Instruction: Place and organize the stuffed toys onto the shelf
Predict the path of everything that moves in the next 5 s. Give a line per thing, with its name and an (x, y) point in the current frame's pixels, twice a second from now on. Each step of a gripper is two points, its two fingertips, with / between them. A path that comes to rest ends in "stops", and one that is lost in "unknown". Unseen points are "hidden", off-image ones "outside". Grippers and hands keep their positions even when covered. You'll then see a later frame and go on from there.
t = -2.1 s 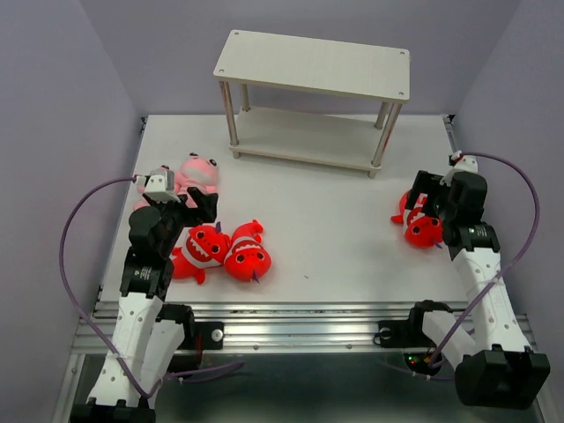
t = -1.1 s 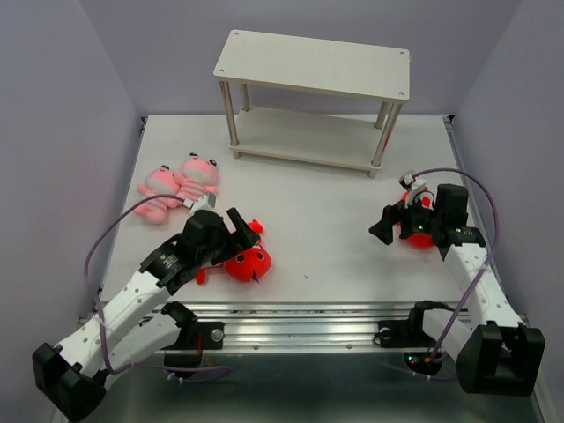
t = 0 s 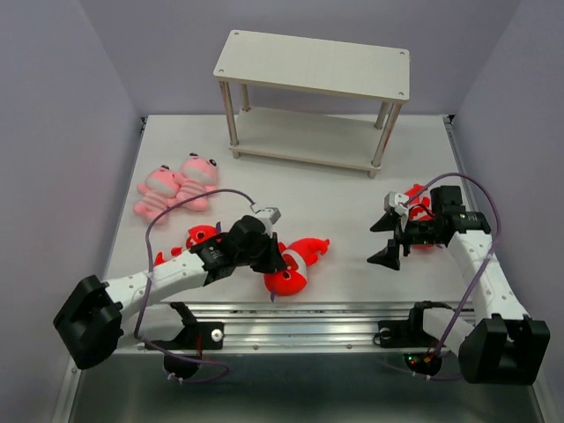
red shark plush: (293, 266) (335, 271) (339, 271) (337, 268) (336, 251) (337, 209) (336, 156) (339, 141) (351, 136) (360, 133) (364, 134)
robot's left gripper: (286, 266)/(286, 266) (337, 270)/(337, 270) (330, 267)/(330, 267) (330, 265)/(330, 265) (313, 234)/(330, 249) (236, 213)/(264, 217) (229, 226)/(255, 225) (231, 232)/(256, 229) (232, 235)/(257, 232) (234, 237)/(258, 235) (237, 238)/(260, 236)
robot's right gripper: (366, 258)/(369, 229) (352, 273)/(344, 243) (348, 272)/(343, 242) (342, 264)/(339, 246) (342, 255)/(342, 254) (344, 205)/(345, 204) (344, 156)/(346, 156) (350, 140)/(352, 140) (360, 136)/(363, 136) (351, 132)/(372, 134) (346, 124)/(374, 127)

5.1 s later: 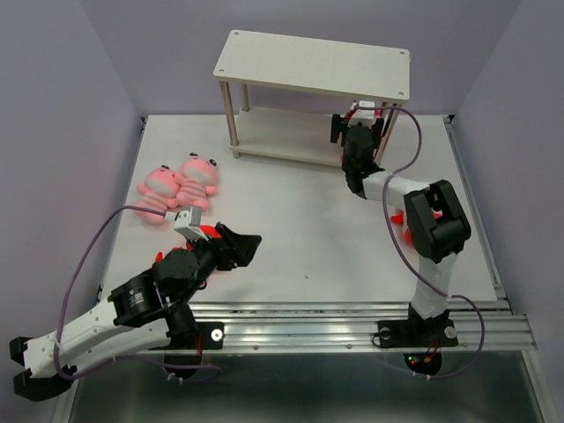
red shark plush: (420, 220) (420, 220) (420, 220) (420, 220) (420, 218) (419, 215) (386, 237) (351, 264) (347, 264) (346, 260) (337, 255)
robot's left gripper: (237, 238)/(261, 236) (238, 237)/(261, 236) (240, 238)/(263, 239) (253, 241)/(276, 244) (262, 246)/(285, 248) (274, 246)/(297, 250) (301, 234)/(323, 245) (314, 234)/(331, 246) (324, 258)/(335, 274) (314, 256)/(323, 264) (318, 255)/(318, 255)
robot's right gripper: (346, 123)/(374, 126) (333, 129)/(363, 125) (314, 177)/(330, 155) (378, 208)/(400, 190) (418, 224)/(446, 219) (427, 230)/(429, 229) (404, 242)/(404, 240) (370, 262)/(369, 259) (367, 260)/(366, 257) (363, 256)/(362, 253) (359, 256)/(358, 252)

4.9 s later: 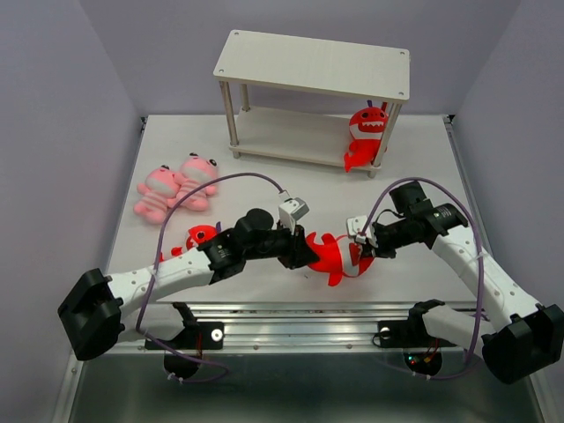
red shark plush: (340, 256) (318, 245) (303, 199) (306, 160) (313, 135) (323, 136) stops
robot's left gripper: (317, 255)/(318, 256) (303, 250)/(303, 251) (288, 215)/(289, 215) (298, 170)/(299, 170) (308, 146)/(309, 145) (316, 152)/(317, 151) (315, 152)/(316, 151) (317, 151)/(317, 150) (315, 156)/(321, 149) (315, 165)/(326, 151) (315, 168)/(327, 154)
robot's right gripper: (359, 256)/(358, 253) (356, 250)/(362, 221) (393, 206)/(420, 198) (389, 215)/(412, 208) (387, 216)/(410, 208) (390, 215)/(413, 208) (392, 215)/(415, 208) (394, 214)/(417, 208) stops

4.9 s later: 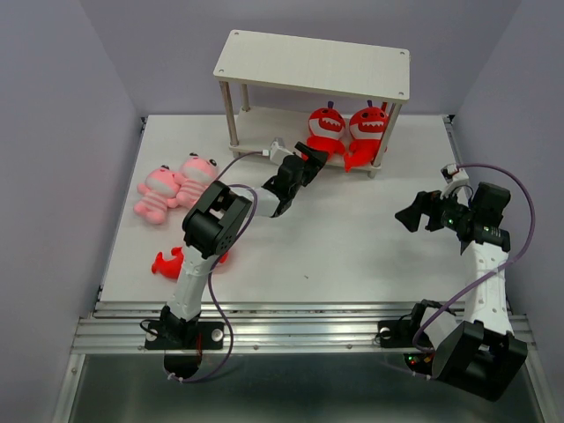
red shark plush: (196, 253) (196, 253) (196, 253) (196, 253) (196, 253) (196, 253) (196, 253) (196, 253) (195, 255) (193, 259) (168, 248)
robot's left gripper: (315, 167)/(327, 153) (315, 167)/(326, 155) (320, 162)/(324, 157) (322, 154)/(327, 150) (321, 161)/(331, 149) (315, 170)/(328, 157) (307, 166)/(323, 156) (275, 189)/(295, 181) (224, 214)/(247, 198) (209, 249)/(233, 232) (214, 251)/(222, 244)

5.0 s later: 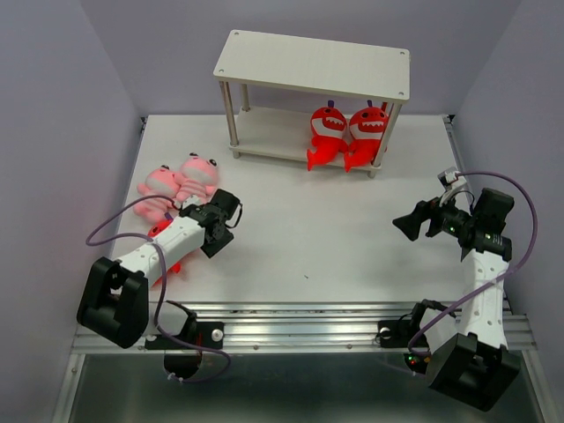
red shark plush: (167, 248) (177, 262) (175, 254) (206, 248) (269, 240) (323, 229) (333, 225) (335, 225) (339, 216) stops
robot's left gripper: (213, 251)/(223, 243) (186, 240)/(208, 219) (165, 248)/(179, 231) (200, 233)/(202, 231) (279, 232)/(281, 230) (327, 211)/(329, 209) (336, 211)/(338, 209) (322, 215)/(334, 200) (299, 217)/(316, 227) (304, 239)/(322, 256) (310, 232)/(328, 250)
robot's right gripper: (394, 219)/(416, 208) (394, 219)/(416, 208) (394, 219)/(416, 207) (394, 220)/(416, 207) (366, 236)/(378, 217) (336, 231)/(348, 215) (341, 223)/(355, 211) (344, 217)/(345, 215) (352, 210)/(352, 209) (354, 201)/(355, 200) (352, 207)/(353, 206)

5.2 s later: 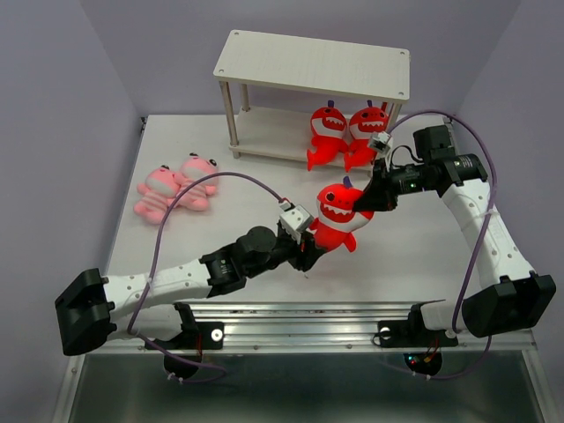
red shark plush: (337, 217) (322, 213) (303, 200) (274, 165) (283, 140) (283, 129) (284, 127) (288, 129) stops
robot's left gripper: (313, 235)/(326, 247) (318, 244)/(318, 244) (287, 227)/(287, 227) (265, 191)/(265, 191) (275, 161)/(275, 161) (279, 143)/(279, 143) (282, 143)/(282, 143) (283, 145)/(286, 145) (277, 145)/(291, 146) (272, 134)/(294, 135) (261, 144)/(284, 147)
robot's right gripper: (352, 207)/(352, 206) (350, 210)/(351, 208) (355, 207)/(372, 189) (368, 226)/(385, 213) (373, 225)/(390, 212) (374, 224)/(391, 211) stops

